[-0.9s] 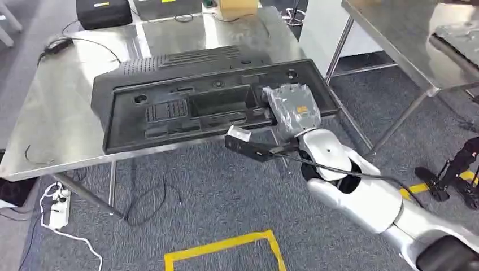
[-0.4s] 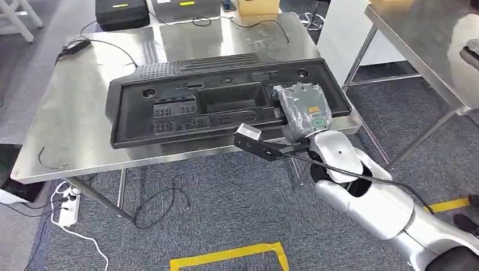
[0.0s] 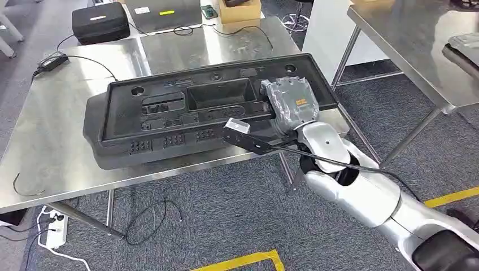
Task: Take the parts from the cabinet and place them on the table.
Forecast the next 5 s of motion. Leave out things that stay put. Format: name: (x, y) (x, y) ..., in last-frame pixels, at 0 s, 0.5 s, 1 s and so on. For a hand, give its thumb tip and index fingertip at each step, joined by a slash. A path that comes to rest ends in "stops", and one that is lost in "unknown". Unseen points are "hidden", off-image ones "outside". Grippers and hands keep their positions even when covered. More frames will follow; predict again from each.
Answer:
black plastic panel with cutouts: (214, 96) (222, 91) (206, 89) (193, 89) (174, 80) (186, 86) (194, 91) (185, 107) (180, 118) (176, 117) (178, 109)
right robot hand: (262, 100)/(264, 82) (270, 97)/(272, 81) (256, 94)/(257, 78) (244, 92)/(241, 75) (225, 83)/(220, 67) (226, 89)/(222, 76) (228, 94)/(229, 78) (218, 107)/(219, 91) (212, 116)/(212, 94) (212, 118)/(211, 94) (218, 114)/(217, 91)

